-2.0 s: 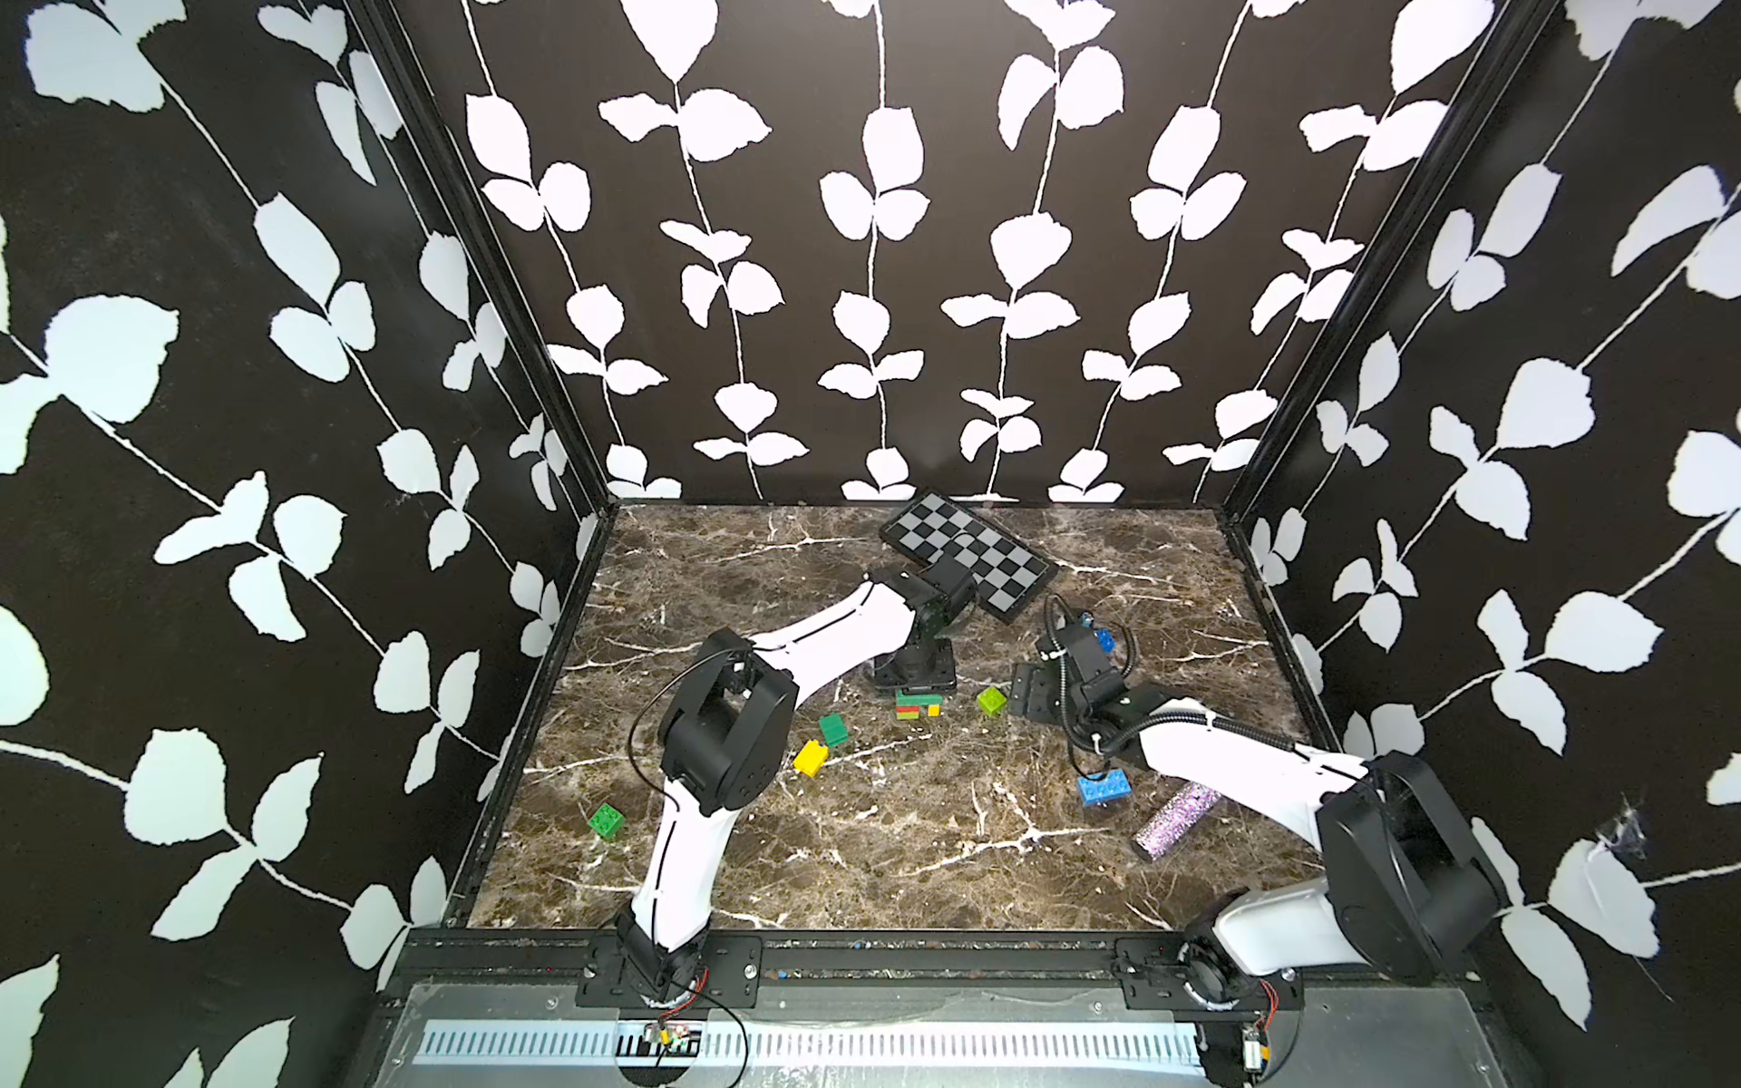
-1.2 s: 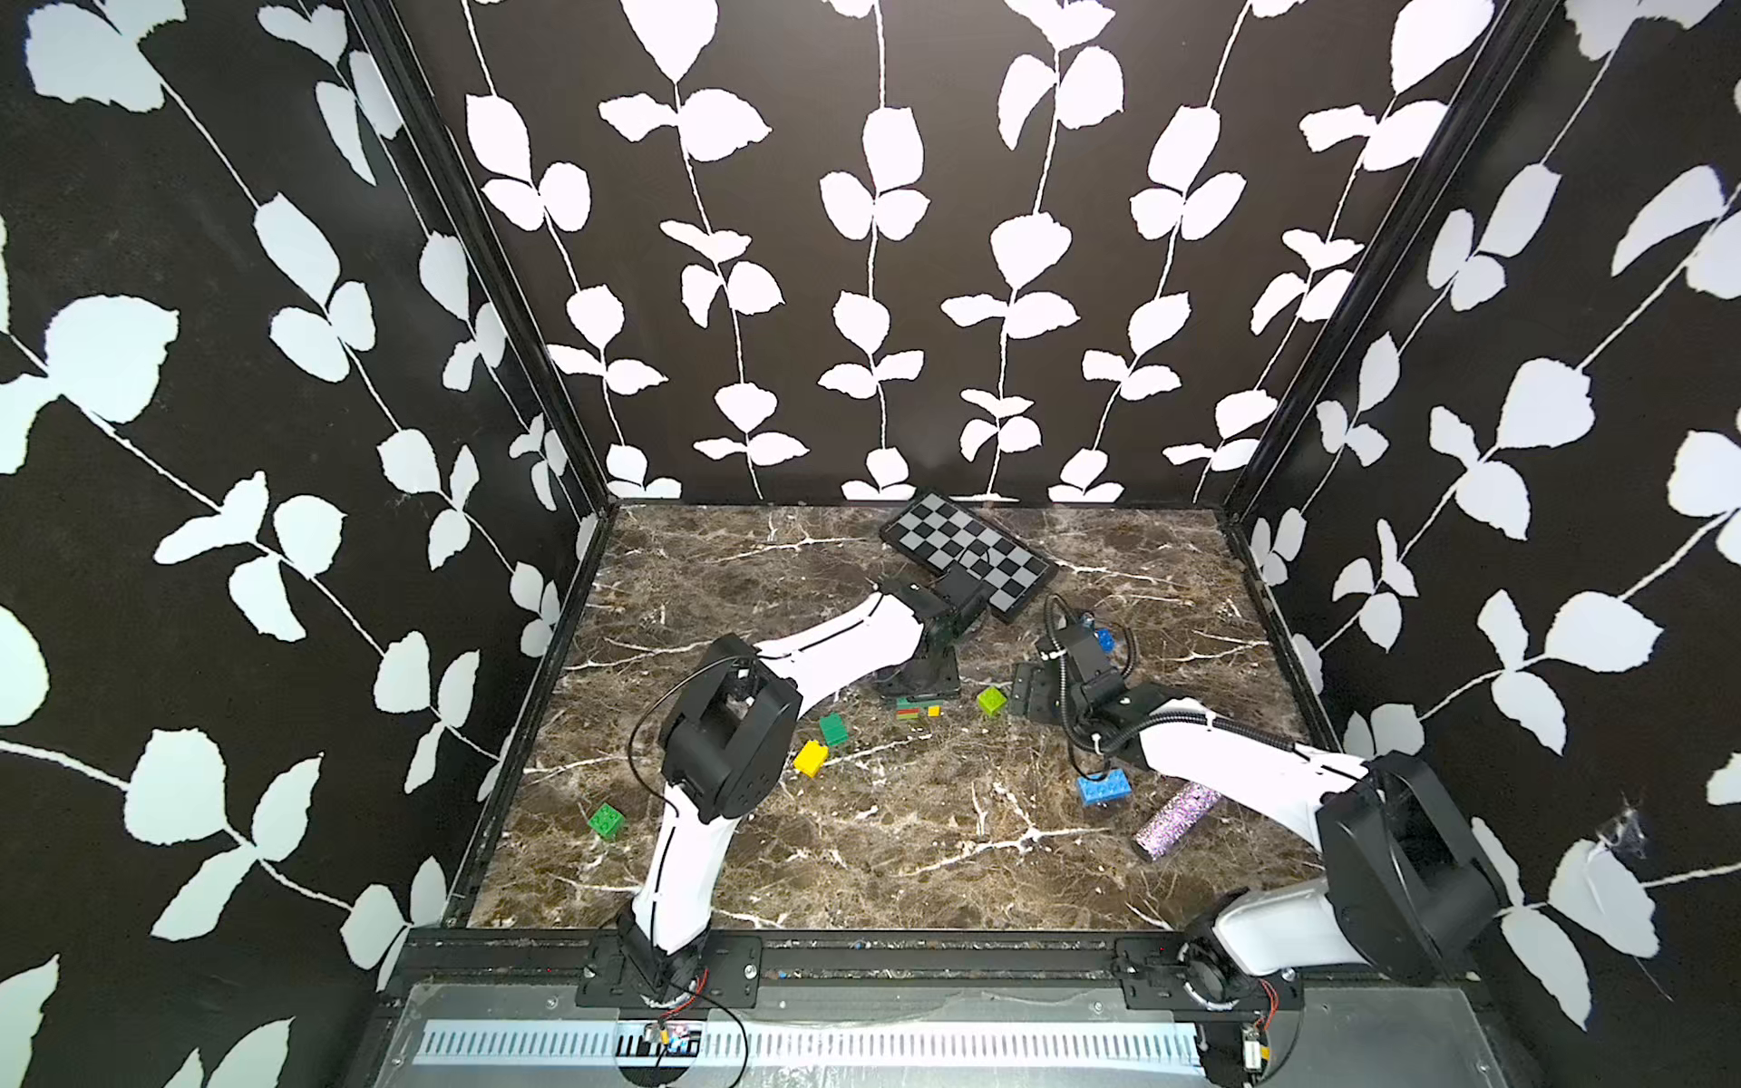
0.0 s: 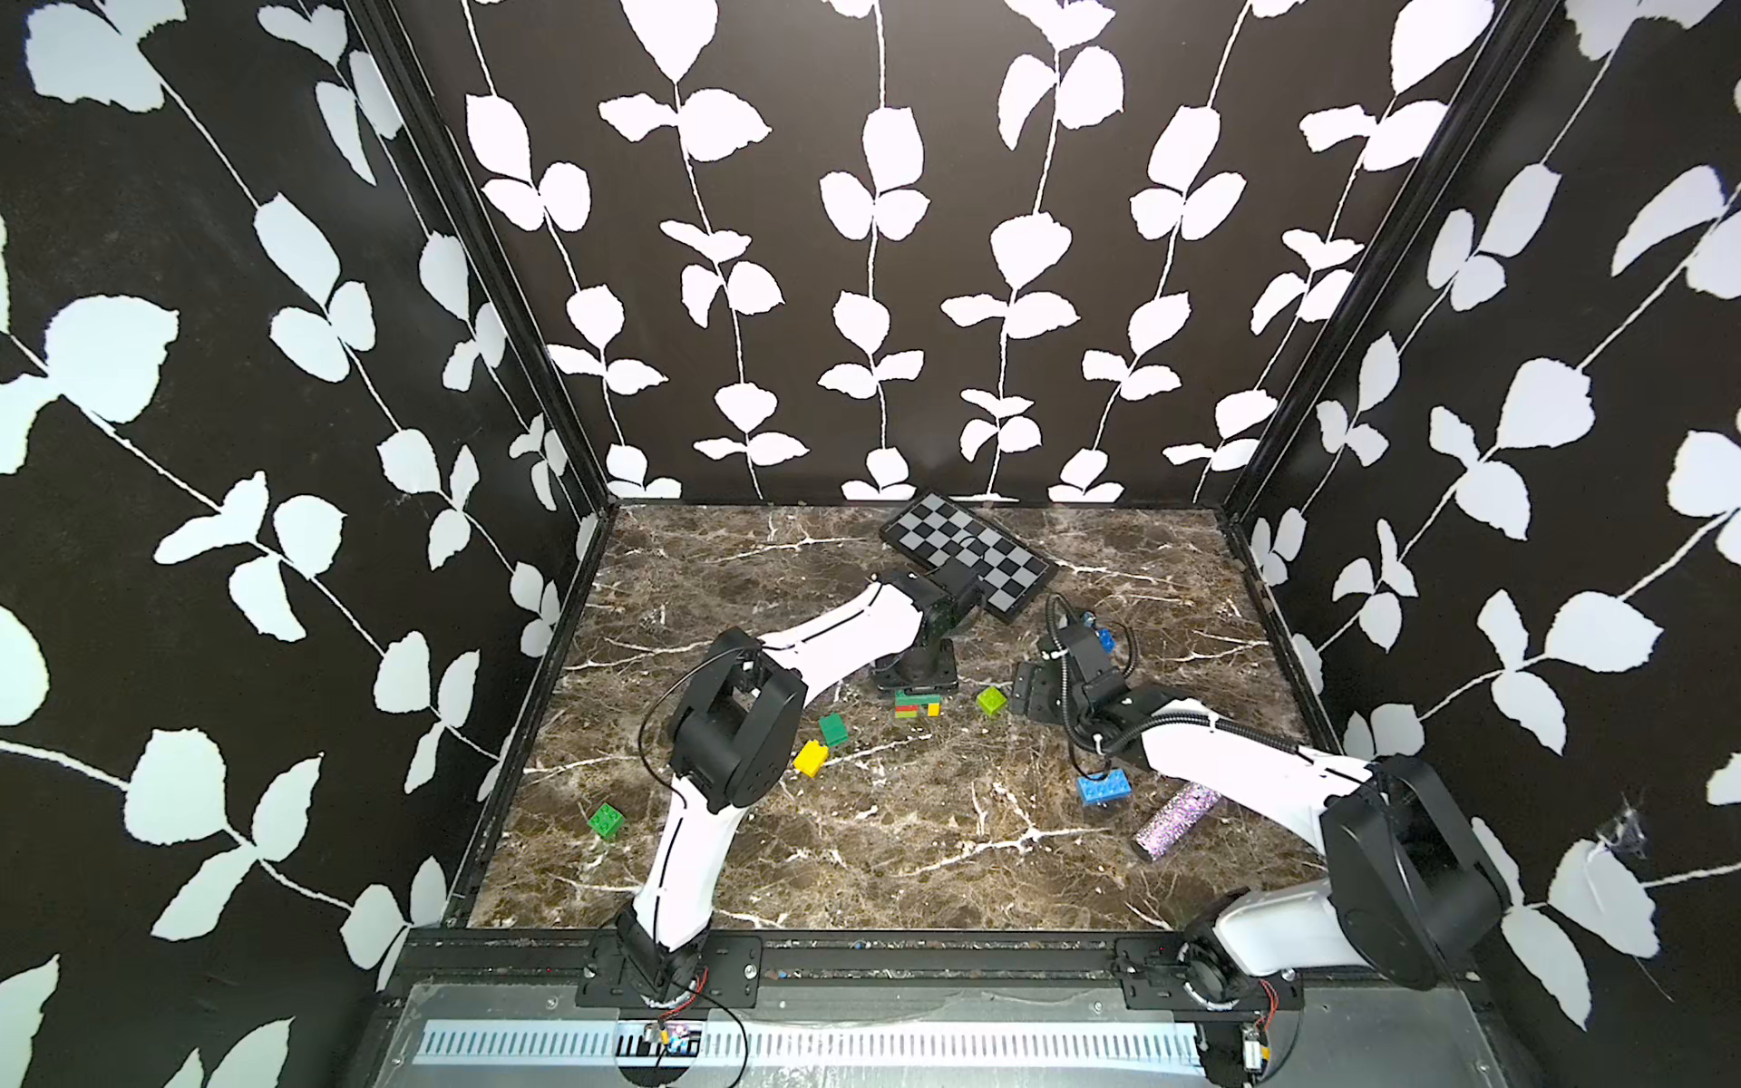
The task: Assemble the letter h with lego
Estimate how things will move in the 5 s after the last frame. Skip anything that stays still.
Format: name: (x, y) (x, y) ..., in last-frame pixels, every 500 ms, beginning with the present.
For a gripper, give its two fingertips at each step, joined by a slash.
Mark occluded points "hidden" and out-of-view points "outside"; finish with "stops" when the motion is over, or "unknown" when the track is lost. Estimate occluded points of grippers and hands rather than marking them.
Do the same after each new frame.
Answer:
left gripper: (889, 691)/(947, 691) (876, 695)/(956, 695) (841, 698)/(928, 700) (793, 701)/(873, 707) (744, 704)/(819, 714) (720, 704)/(809, 719) (705, 704)/(811, 724) (706, 704)/(812, 724) (714, 704)/(820, 724) (724, 707)/(828, 728) (729, 707)/(832, 729)
right gripper: (1015, 710)/(1017, 669) (1015, 710)/(1017, 669) (1008, 712)/(1008, 672) (996, 716)/(991, 677) (984, 720)/(974, 682) stops

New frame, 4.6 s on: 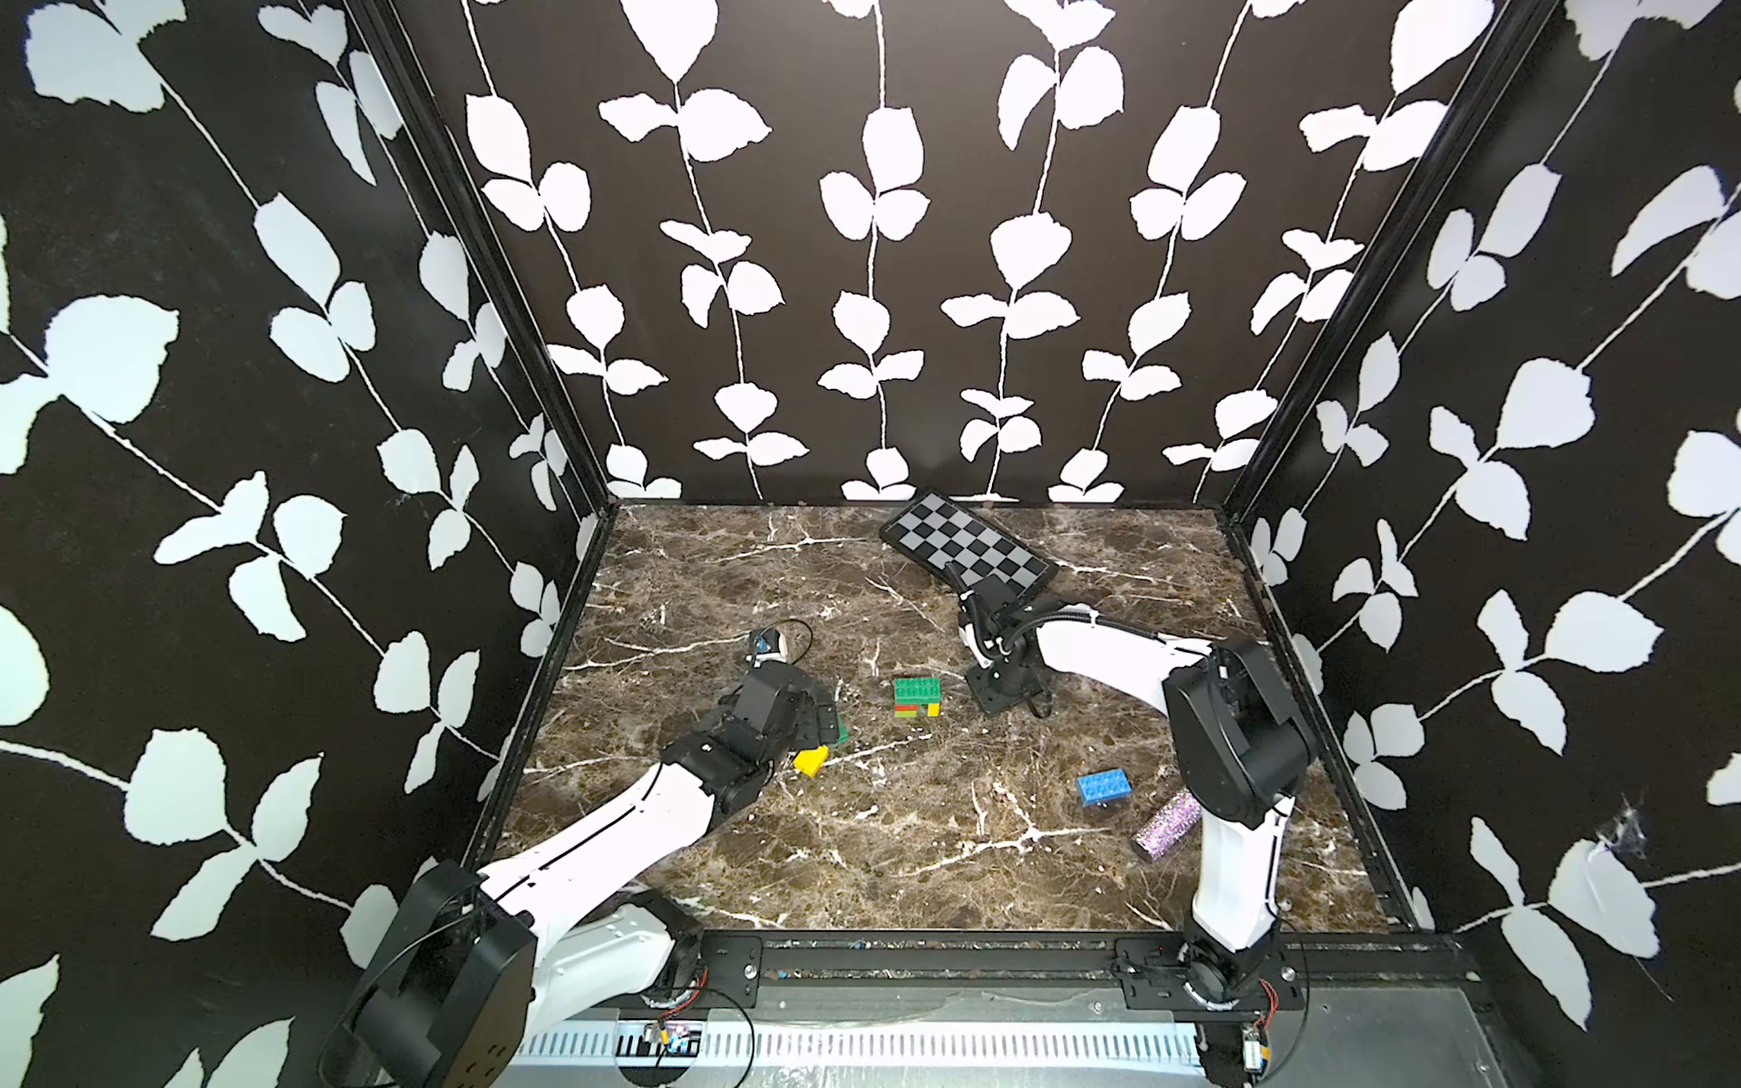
right gripper: (985, 710)/(971, 680) (982, 709)/(969, 679) (982, 703)/(972, 673) (957, 697)/(950, 667) (904, 688)/(900, 660) (884, 683)/(883, 656) stops

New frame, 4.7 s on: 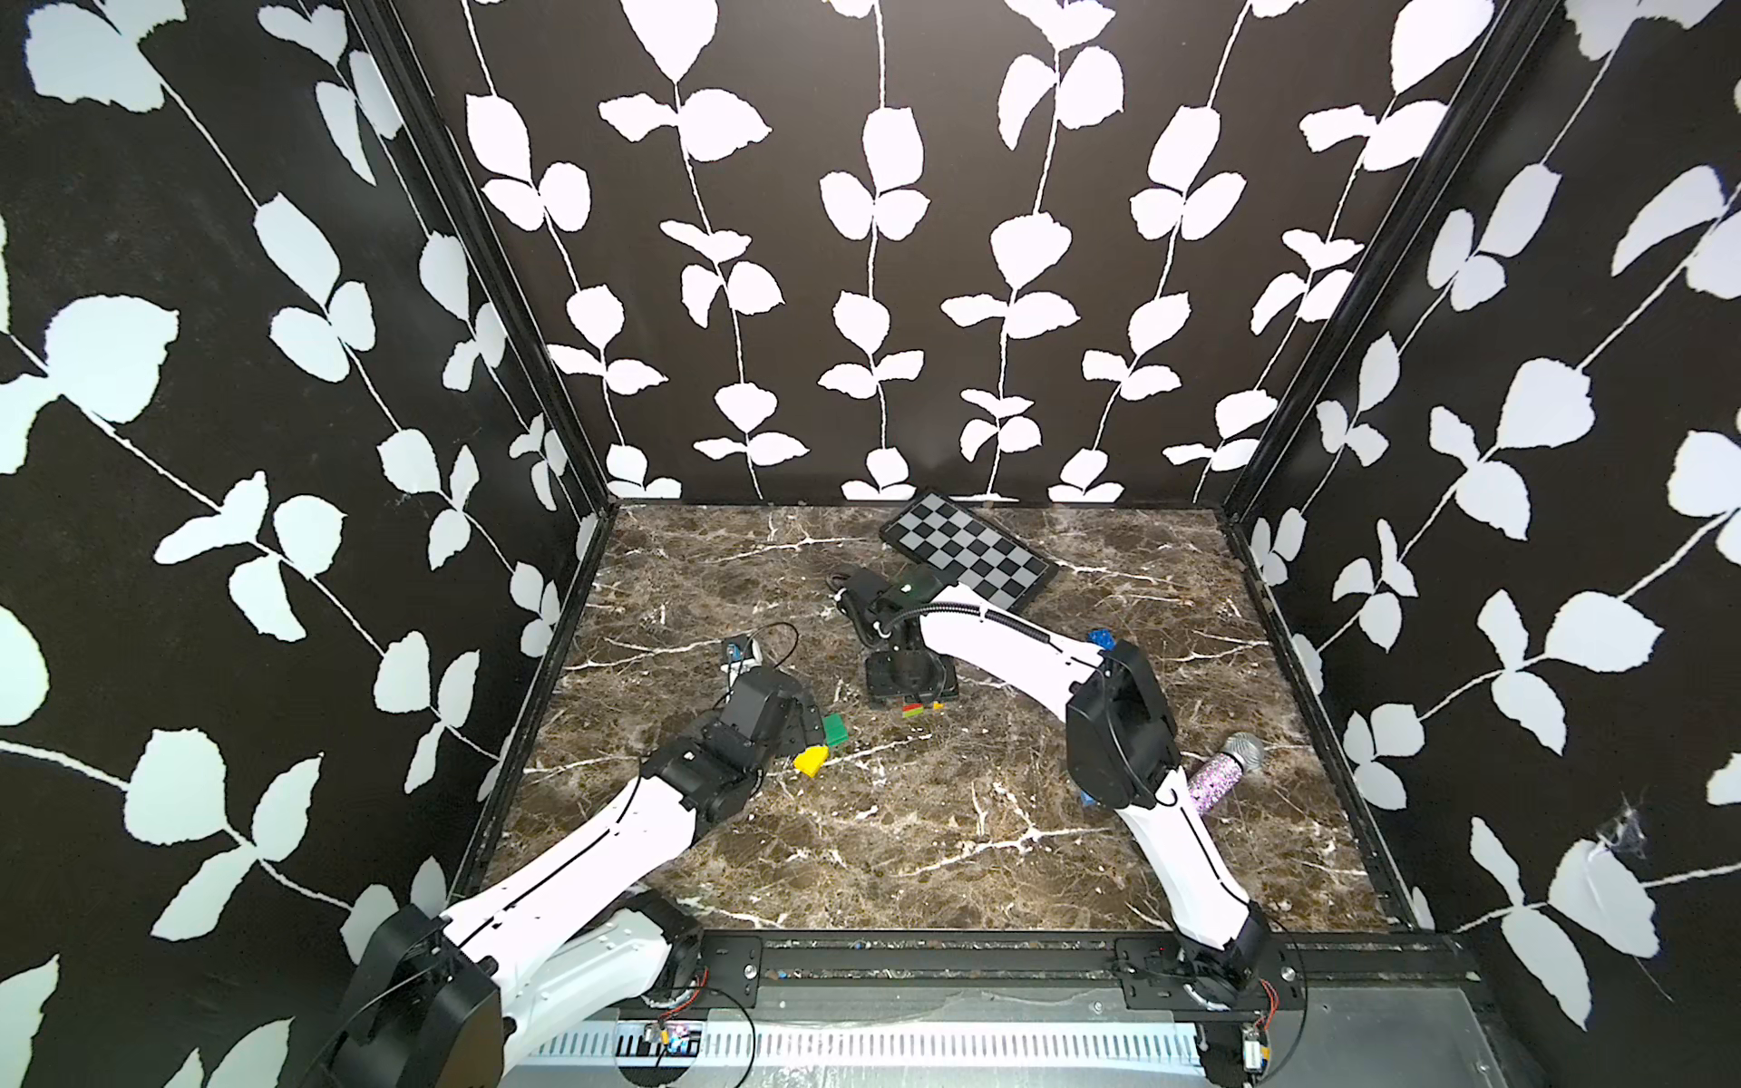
small dark blue lego brick: (1102, 642) hidden hidden hidden (1104, 645) (1104, 645) hidden hidden hidden (974, 762) (974, 762)
left gripper: (715, 707)/(816, 729) (713, 707)/(813, 726) (711, 707)/(811, 726) (711, 707)/(812, 726) (713, 707)/(813, 726) (713, 707)/(813, 726) (711, 707)/(812, 726) (707, 707)/(809, 726) (696, 709)/(800, 726) (665, 718)/(764, 731) (601, 737)/(694, 748)
right gripper: (881, 699)/(879, 669) (889, 694)/(884, 650) (1045, 664)/(1042, 624) (1089, 652)/(1083, 616) (1093, 650)/(1083, 617) (1094, 648)/(1085, 622) (1048, 699)/(1042, 673) (994, 749)/(988, 721) (970, 764)/(965, 726) (995, 739)/(992, 690) (1017, 709)/(1013, 665)

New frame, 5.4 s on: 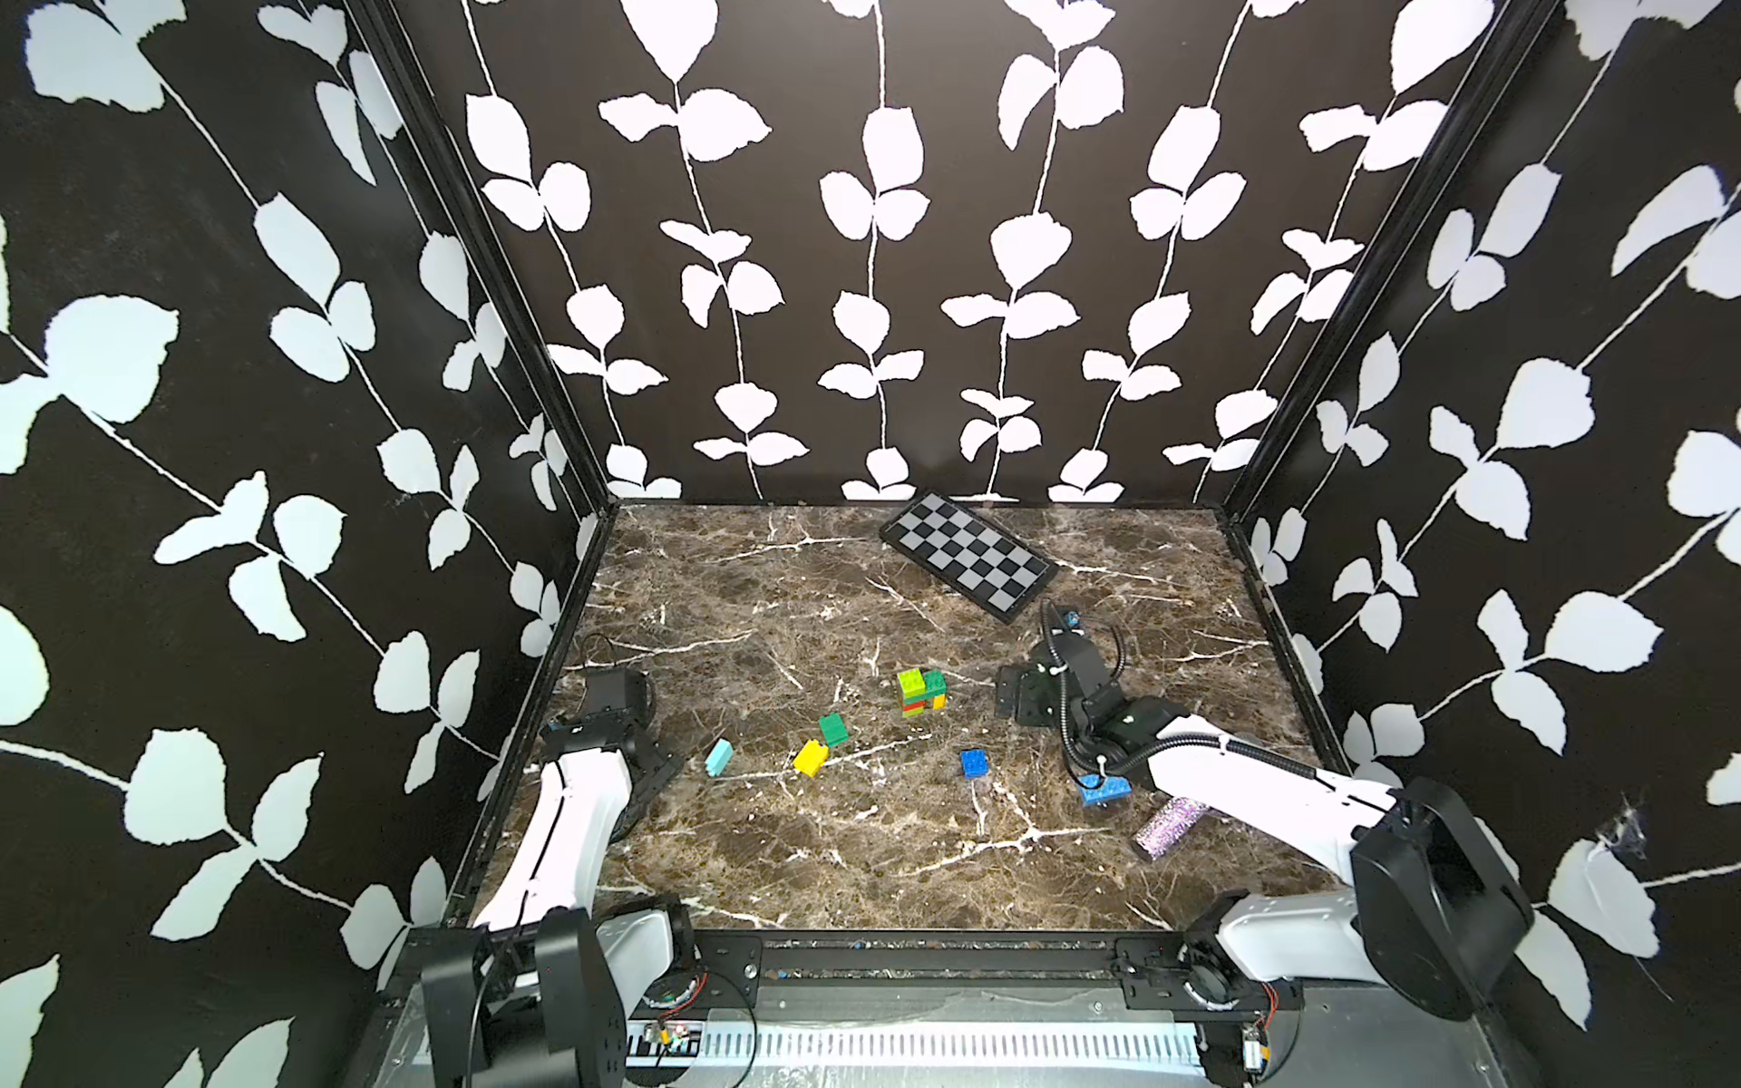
small green lego brick: hidden hidden hidden hidden (650, 775) hidden hidden (976, 722) (974, 752) stops
left gripper: (555, 743)/(666, 764) (553, 754)/(657, 780) (550, 758)/(649, 788) (578, 760)/(647, 790) (620, 762)/(647, 792) (747, 740)/(778, 759) (873, 718)/(909, 727) (957, 719)/(995, 722) (955, 747)/(993, 750) stops
right gripper: (1001, 715)/(1001, 669) (992, 722)/(992, 674) (986, 724)/(986, 677) (982, 724)/(982, 677) (982, 724)/(982, 677) (995, 716)/(995, 670) (1007, 709)/(1007, 663) (1029, 707)/(1029, 664) (1057, 707)/(1057, 666) stops

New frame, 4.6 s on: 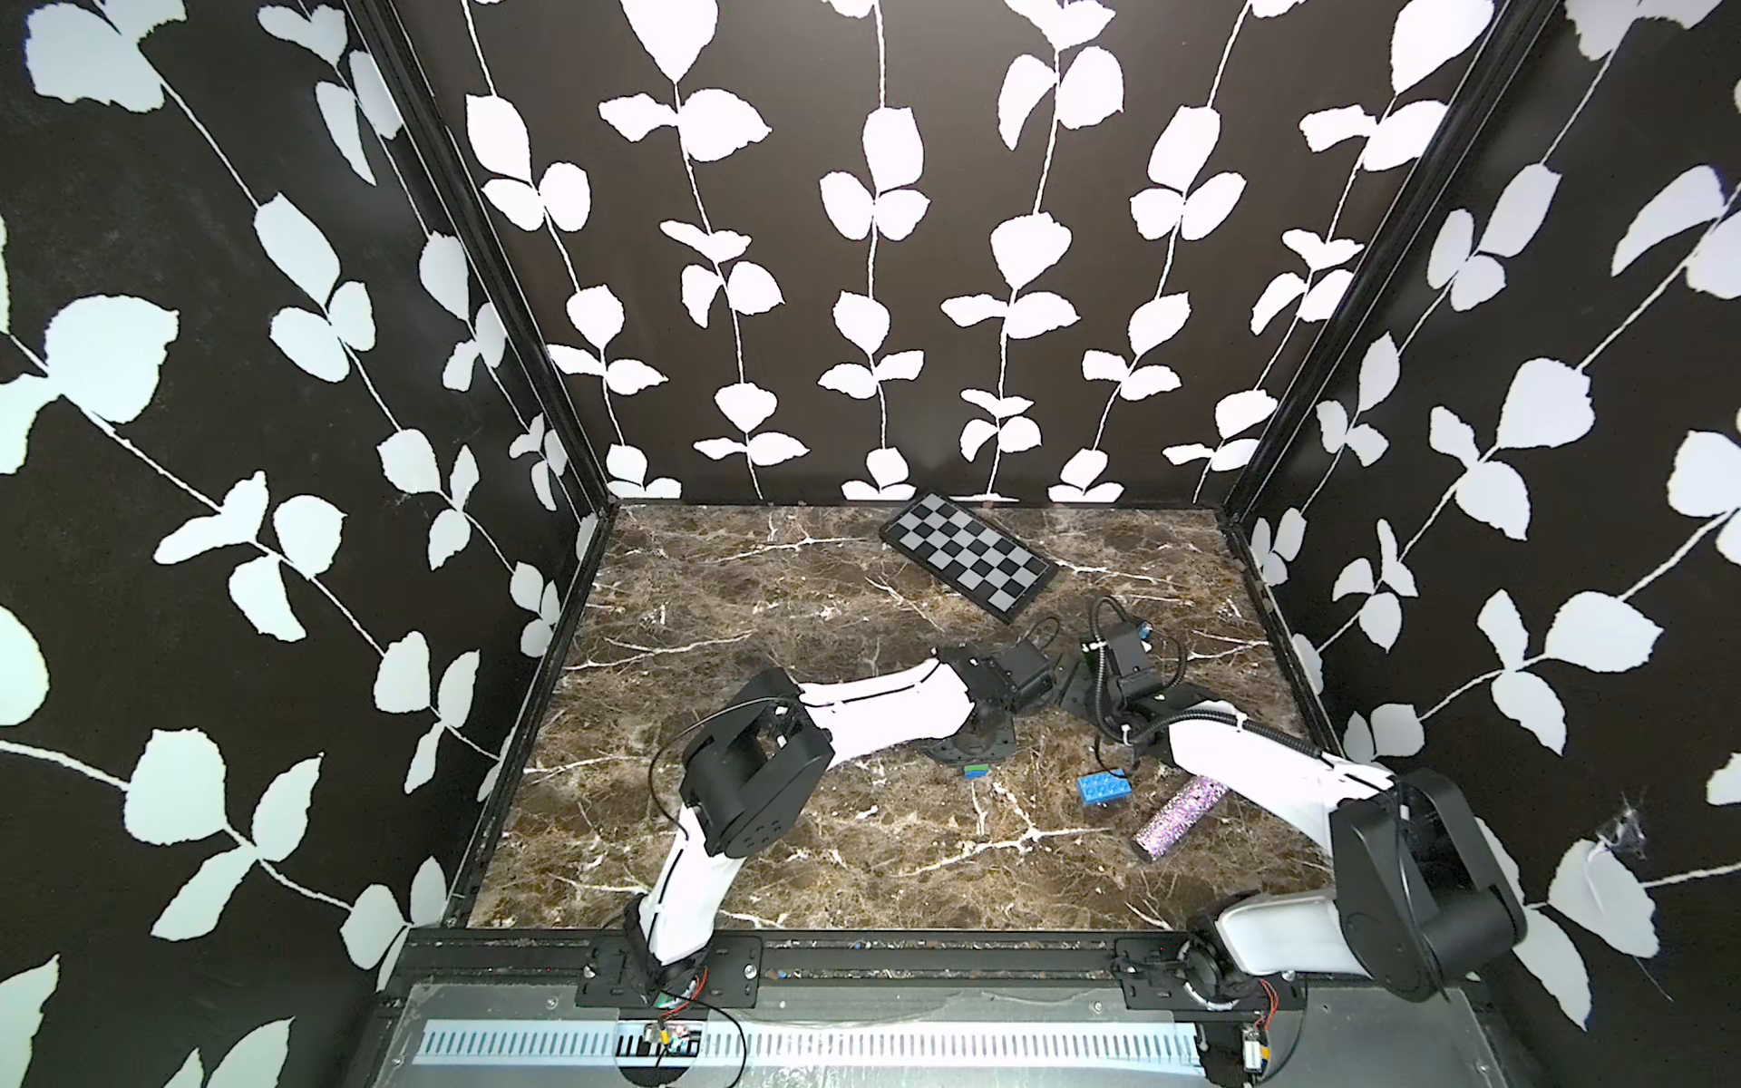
small dark blue lego brick: (977, 764) (982, 767) (987, 764) (987, 767) (993, 770) hidden hidden (973, 762) (966, 762) hidden (911, 677)
small green lego brick: (977, 759) (982, 759) (987, 756) (987, 756) hidden hidden hidden hidden hidden hidden (911, 669)
left gripper: (958, 756)/(996, 759) (963, 756)/(1001, 759) (969, 756)/(1006, 762) (971, 756)/(1006, 764) (977, 764)/(1015, 775) (974, 772)/(1014, 789) (967, 762)/(1007, 777) (957, 750)/(995, 763) (943, 733)/(981, 745) (909, 661)/(949, 664) (892, 666)/(933, 666)
right gripper: (1064, 707)/(1064, 666) (1064, 707)/(1064, 666) (1064, 707)/(1064, 666) (1064, 707)/(1064, 666) (1064, 707)/(1064, 666) (1064, 707)/(1064, 666) (1064, 707)/(1064, 666) (1063, 707)/(1064, 666) (1056, 705)/(1060, 666) (1028, 696)/(1042, 664) (1023, 696)/(1036, 664)

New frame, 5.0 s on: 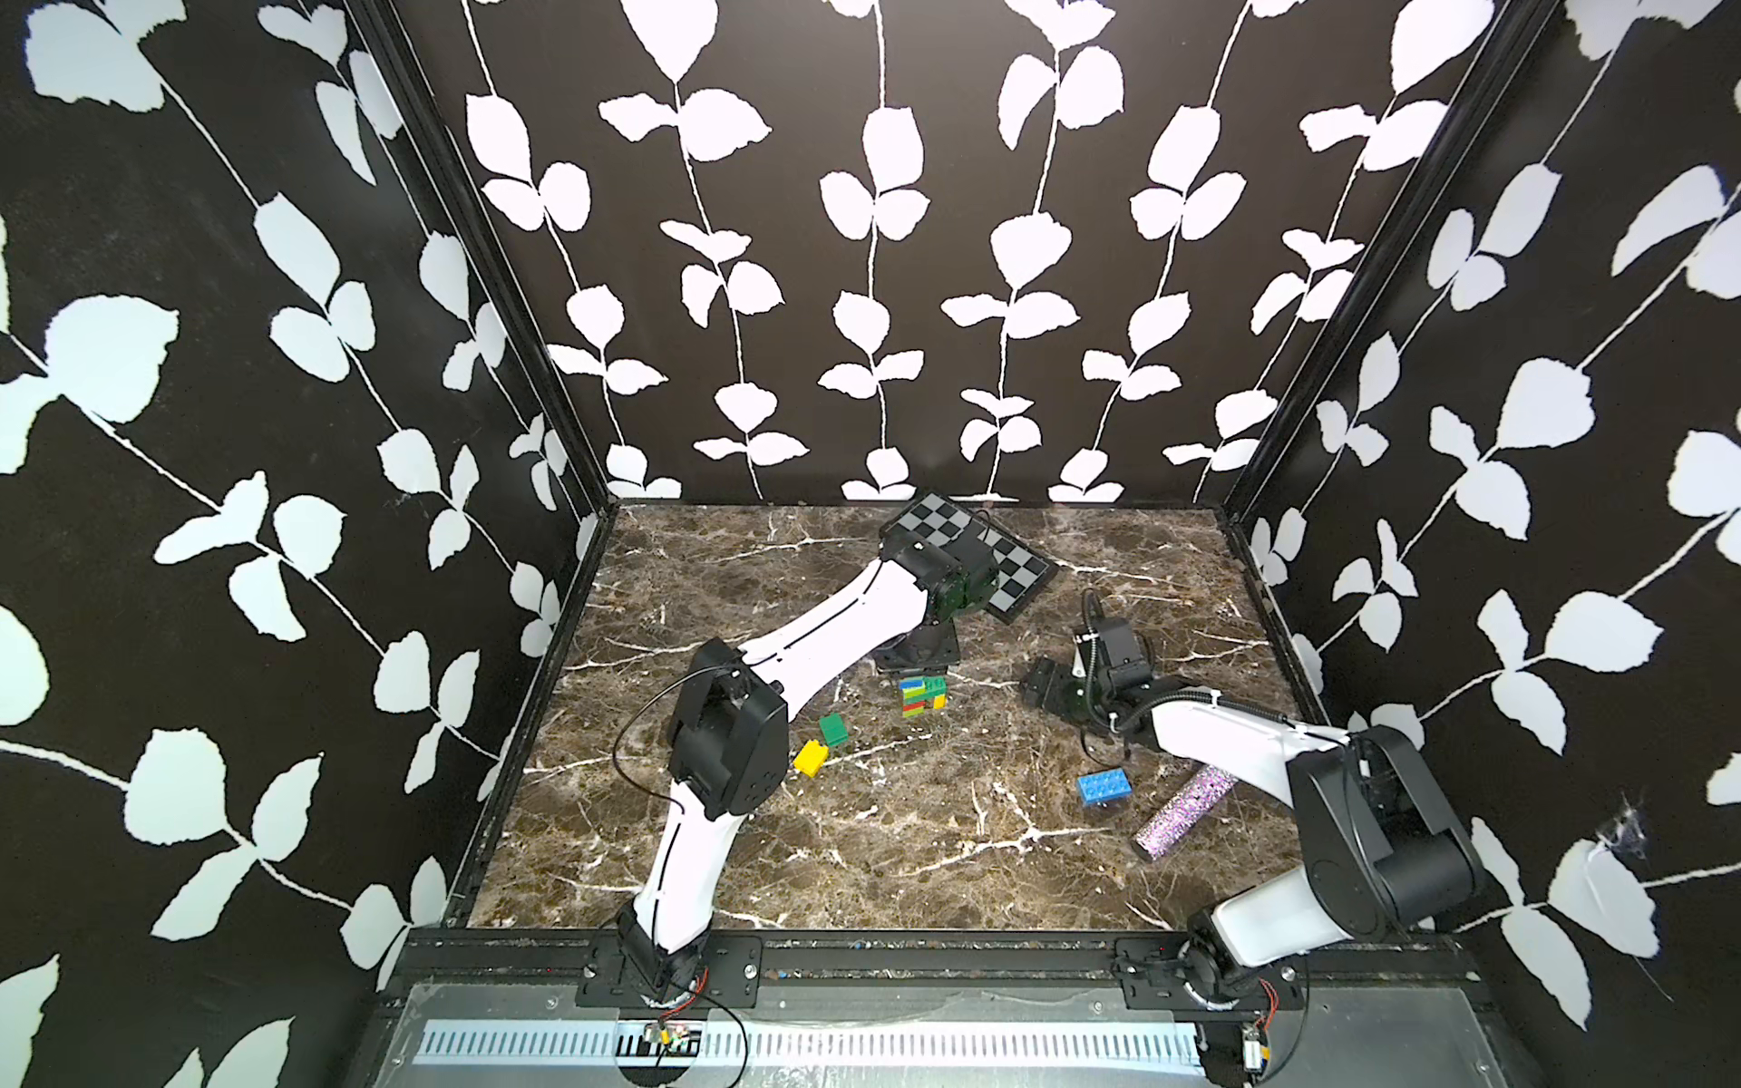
left gripper: (892, 666)/(933, 666) (895, 669)/(936, 666) (895, 669)/(936, 666) (895, 669)/(936, 666) (894, 670)/(935, 669) (893, 672)/(933, 671) (883, 677)/(947, 678) (874, 681)/(952, 687) (853, 710)/(909, 725) (777, 757)/(851, 778) (735, 729)/(830, 756)
right gripper: (1023, 696)/(1036, 664) (1023, 696)/(1036, 664) (1023, 696)/(1036, 664) (1023, 696)/(1036, 664) (1023, 696)/(1036, 664) (1023, 696)/(1036, 664) (1022, 696)/(1035, 663) (1015, 695)/(1029, 660) (1008, 693)/(1015, 657) (1015, 702)/(1001, 660) (974, 715)/(941, 685)

